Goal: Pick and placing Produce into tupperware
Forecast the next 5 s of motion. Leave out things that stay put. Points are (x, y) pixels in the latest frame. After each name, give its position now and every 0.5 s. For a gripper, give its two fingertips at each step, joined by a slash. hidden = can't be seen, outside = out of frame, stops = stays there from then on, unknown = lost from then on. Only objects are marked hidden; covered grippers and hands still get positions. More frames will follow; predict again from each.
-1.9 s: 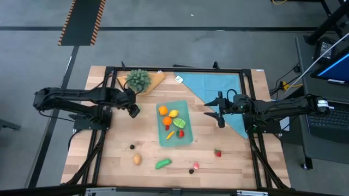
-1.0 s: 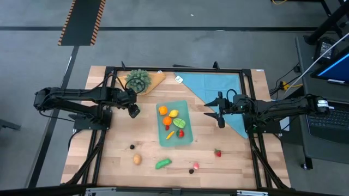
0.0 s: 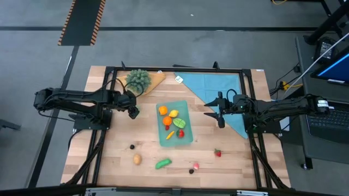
robot's left gripper: (128, 103)/(136, 110) (131, 105)/(139, 111) (131, 105)/(139, 111) (132, 106)/(140, 112) (133, 106)/(142, 112) (134, 106)/(142, 112) (134, 107)/(141, 112) (134, 107)/(140, 112) (134, 108)/(140, 112) (135, 107)/(140, 112) (142, 100)/(146, 106)

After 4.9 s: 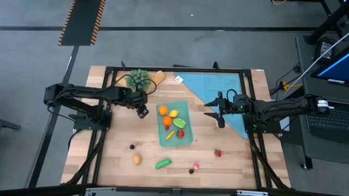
round green striped toy melon: hidden (145, 103) (150, 108) (157, 113) (165, 115) (169, 116) (171, 118) (171, 120) (171, 120) hidden hidden
robot's left gripper: (140, 102)/(145, 108) (145, 100)/(149, 107) (153, 104)/(154, 113) (158, 107)/(158, 116) (169, 111)/(169, 120) (173, 111)/(173, 120) (174, 115)/(173, 124) (172, 116)/(172, 124) (171, 117)/(171, 125) (172, 119)/(171, 127) (173, 123)/(173, 131)

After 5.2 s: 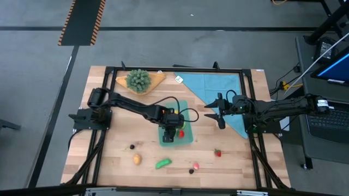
robot's left gripper: (174, 124)/(174, 132) (175, 126)/(175, 133) (175, 126)/(175, 134) (174, 127)/(175, 135) (173, 126)/(173, 135) (173, 123)/(172, 133) (169, 118)/(167, 129) (157, 120)/(156, 130) (151, 118)/(150, 129) (151, 121)/(150, 132) (150, 123)/(149, 134)
robot's right gripper: (204, 115)/(204, 108) (204, 116)/(204, 108) (204, 116)/(204, 108) (204, 116)/(204, 108) (204, 116)/(204, 108) (204, 116)/(204, 109) (204, 116)/(204, 109) (205, 118)/(204, 111) (207, 119)/(207, 112) (217, 131)/(216, 124) (221, 143)/(222, 135)

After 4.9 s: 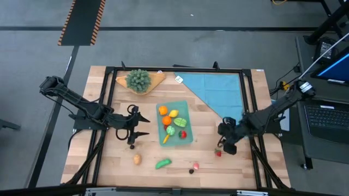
red toy strawberry: (218, 153) (218, 153) (218, 153) (218, 153) (218, 153) (218, 153) (218, 153) (218, 153) hidden hidden (220, 141)
robot's right gripper: (220, 143)/(221, 136) (221, 155)/(223, 147) (221, 156)/(223, 148) (220, 157)/(222, 149) (219, 157)/(221, 149) (217, 156)/(219, 149) (216, 155)/(219, 149) (216, 156)/(219, 149) (217, 155)/(219, 149) (217, 154)/(218, 150) (217, 148)/(219, 144)

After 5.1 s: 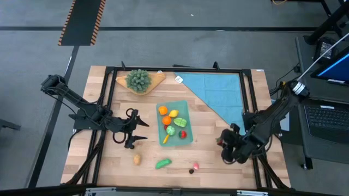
red toy strawberry: (220, 141) (219, 128) (216, 126) (212, 123) (200, 119) (188, 116) (181, 113) (179, 113) hidden hidden hidden
robot's right gripper: (218, 144)/(219, 140) (216, 132)/(217, 127) (214, 130)/(214, 125) (210, 127)/(210, 121) (201, 122)/(200, 117) (187, 119)/(187, 114) (178, 116)/(178, 111) (180, 118)/(180, 113) (179, 115)/(178, 111) stops

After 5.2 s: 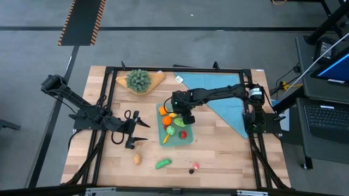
robot's left gripper: (151, 128)/(148, 139) (151, 128)/(148, 139) (151, 128)/(148, 139) (150, 128)/(148, 139) (150, 128)/(148, 139) (150, 128)/(148, 139) (151, 128)/(148, 139) (152, 127)/(149, 139) (151, 127)/(149, 139) (147, 134)/(147, 146) (139, 153)/(142, 164)
robot's right gripper: (182, 114)/(181, 110) (181, 113)/(181, 109) (181, 114)/(180, 108) (179, 112)/(178, 106) (180, 115)/(179, 109) (194, 113)/(194, 107) (209, 112)/(209, 105) stops

